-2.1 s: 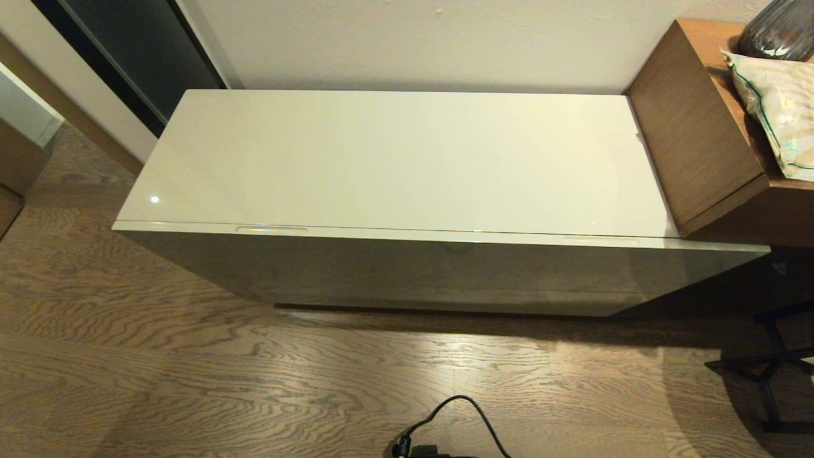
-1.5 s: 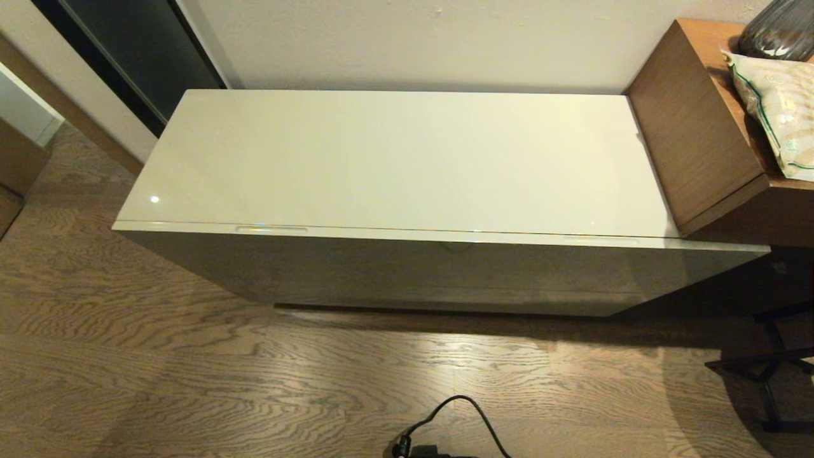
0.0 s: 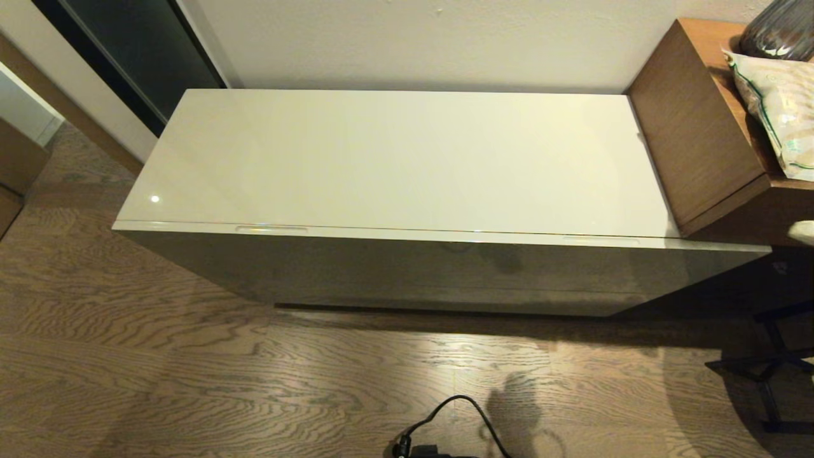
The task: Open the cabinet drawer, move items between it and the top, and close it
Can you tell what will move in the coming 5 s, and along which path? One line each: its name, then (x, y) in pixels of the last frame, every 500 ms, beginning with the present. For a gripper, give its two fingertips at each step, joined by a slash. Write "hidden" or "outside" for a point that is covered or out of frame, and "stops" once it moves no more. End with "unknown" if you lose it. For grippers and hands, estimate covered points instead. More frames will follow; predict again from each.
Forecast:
glossy white cabinet drawer: (439, 256) (439, 256) (439, 256) (439, 256) (439, 256) (439, 256) (439, 256) (438, 260) (435, 274) (433, 311) (432, 337)
robot's right gripper: (800, 227)/(802, 228) (661, 244)/(663, 245) (640, 246)/(641, 247) (620, 243)/(621, 244) (612, 252)/(613, 253) (619, 232)/(621, 233) (606, 230)/(608, 231) (602, 252)/(603, 253) (606, 300)/(607, 301) (641, 376)/(643, 376) (722, 355)/(724, 356)

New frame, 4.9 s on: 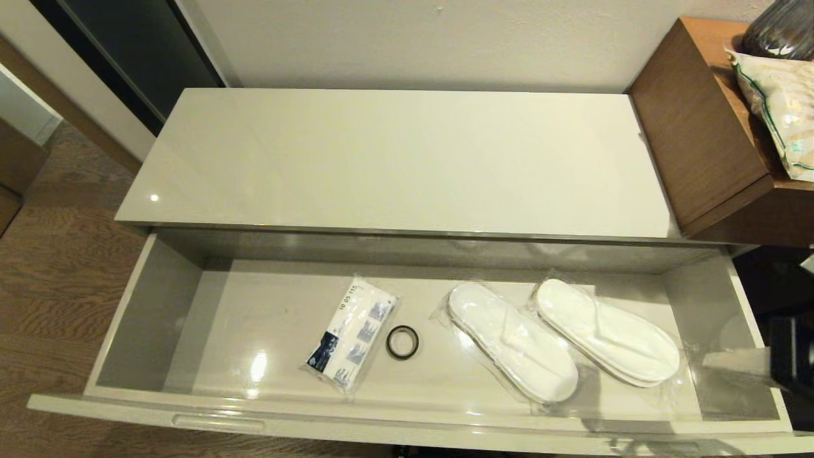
robot's right gripper: (702, 364)/(704, 365) (735, 338)/(736, 339) (730, 325)/(732, 326) (714, 297)/(716, 298) (689, 274)/(691, 275) (666, 243)/(667, 244) (551, 233)/(553, 233) (521, 358)/(522, 357) (525, 399)/(527, 398) (559, 402)/(561, 400) (558, 354)/(560, 353)

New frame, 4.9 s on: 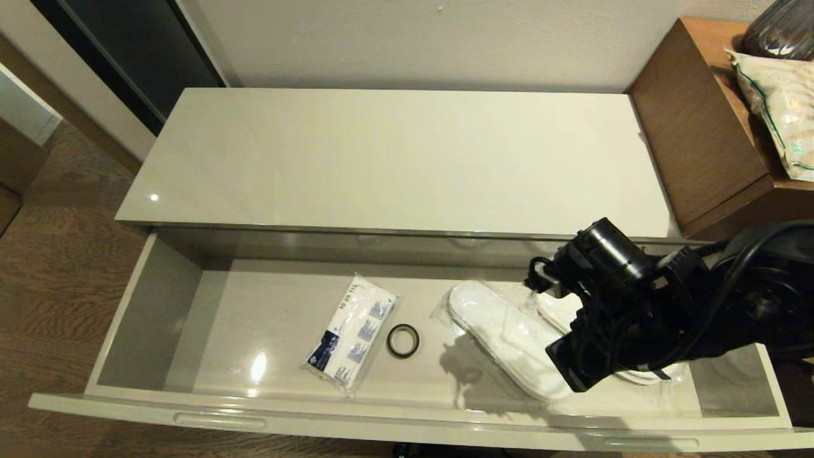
wrapped white slippers: (511, 341) (511, 341) (511, 341) (511, 341) (508, 332) (519, 336) (536, 341) (555, 344) (575, 337) (597, 302) (620, 268)
robot's right gripper: (559, 356)/(561, 355) (528, 342)/(553, 320) (512, 357)/(550, 325) (481, 334)/(523, 307) (477, 329)/(517, 304) (486, 333)/(526, 308) (497, 327)/(519, 313) (516, 300)/(517, 299) (534, 317)/(536, 317) (561, 316)/(563, 316) (593, 234)/(595, 233)

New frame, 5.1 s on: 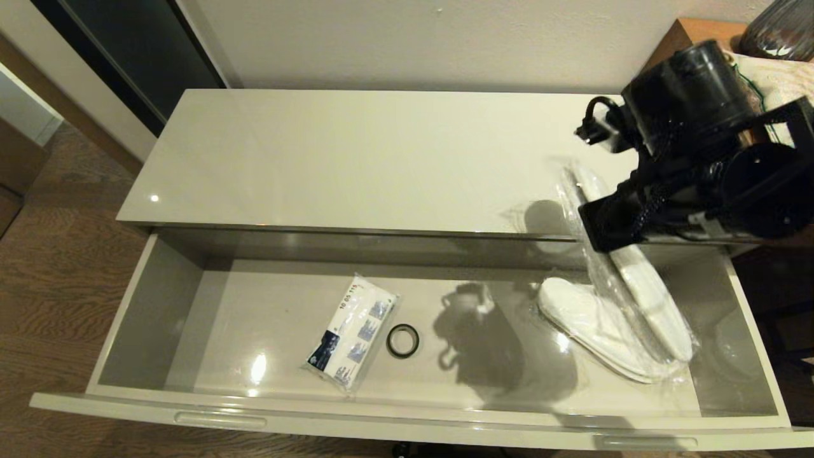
wrapped white slippers: (623, 263) (594, 195) (612, 167) stops
robot's right gripper: (597, 219)/(599, 218) (578, 154)/(580, 154) (586, 130)/(587, 129) (575, 131)/(614, 119) (561, 141)/(622, 115) (592, 276)/(677, 244) (712, 371)/(733, 365) (696, 360)/(720, 354) (623, 335)/(671, 314) (577, 328)/(621, 301) (572, 324)/(611, 293)

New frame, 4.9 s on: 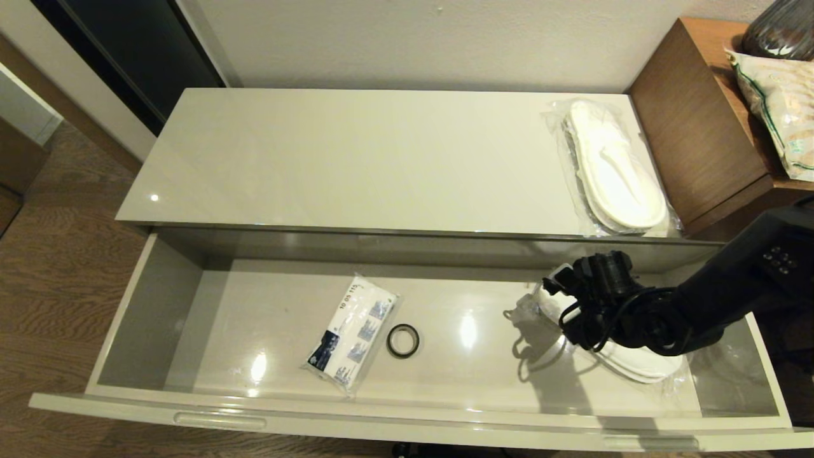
wrapped white slippers: (610, 332) (624, 330) (631, 328) (638, 325) (647, 315) (631, 244) (575, 183) (547, 185) stops
robot's right gripper: (568, 329)/(607, 298) (582, 320)/(607, 299) (599, 307)/(600, 306) (612, 299)/(613, 298) (622, 297)/(624, 296) (639, 211)/(641, 210) (540, 138)/(542, 137) (499, 160)/(501, 160) (492, 163)/(518, 147) (499, 129)/(547, 99) (541, 139)/(607, 98)

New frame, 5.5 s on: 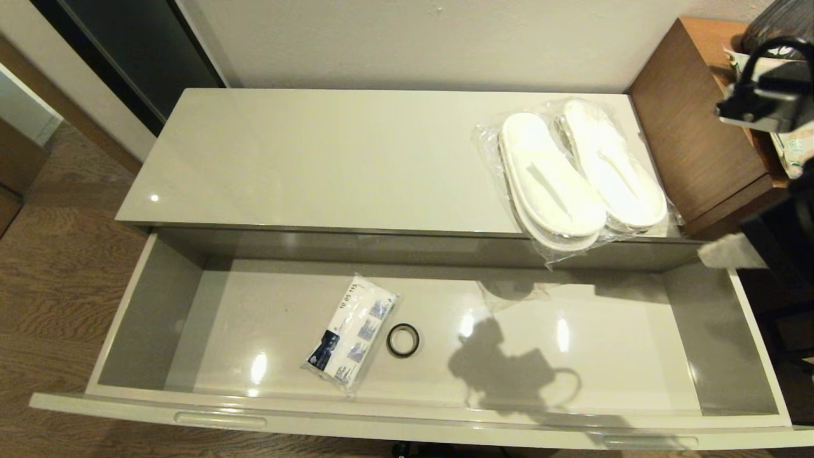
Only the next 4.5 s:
wrapped white slippers: (548, 182) (548, 182) (548, 182) (548, 182) (548, 182) (548, 179) (548, 176) (556, 174) stops
robot's right gripper: (697, 253)/(737, 231) (808, 457)/(810, 455) outside (761, 404)/(764, 403) (582, 206)/(618, 195) (535, 202)/(589, 183) (528, 203)/(583, 182) (540, 199)/(573, 185) (563, 190)/(565, 189) (562, 202)/(564, 201)

